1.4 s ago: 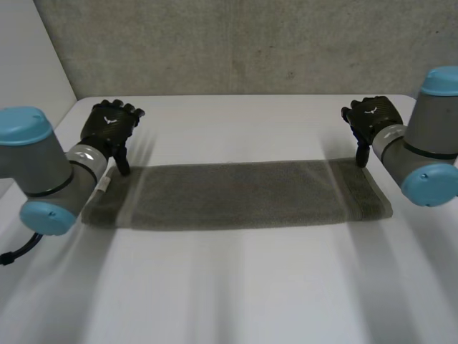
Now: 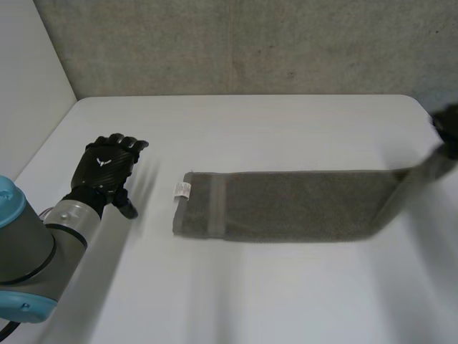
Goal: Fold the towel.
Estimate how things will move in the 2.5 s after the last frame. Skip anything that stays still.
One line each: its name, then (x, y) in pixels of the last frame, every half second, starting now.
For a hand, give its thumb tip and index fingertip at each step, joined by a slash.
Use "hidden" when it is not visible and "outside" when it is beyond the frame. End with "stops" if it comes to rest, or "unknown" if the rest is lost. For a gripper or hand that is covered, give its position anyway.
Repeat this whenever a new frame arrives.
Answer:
gray towel: (303, 203) (250, 202) (250, 202) (234, 209) (229, 209) (233, 211)
left black robot hand: (135, 216)/(147, 144) (136, 219)/(149, 147) (140, 224)/(154, 153) (142, 201)/(155, 126) (177, 173)/(188, 91) (205, 245)/(218, 177)
right black robot hand: (450, 155)/(439, 134) (218, 210)/(197, 182) (326, 242)/(308, 204) (261, 197)/(237, 156) (243, 207)/(218, 139) (264, 233)/(246, 178)

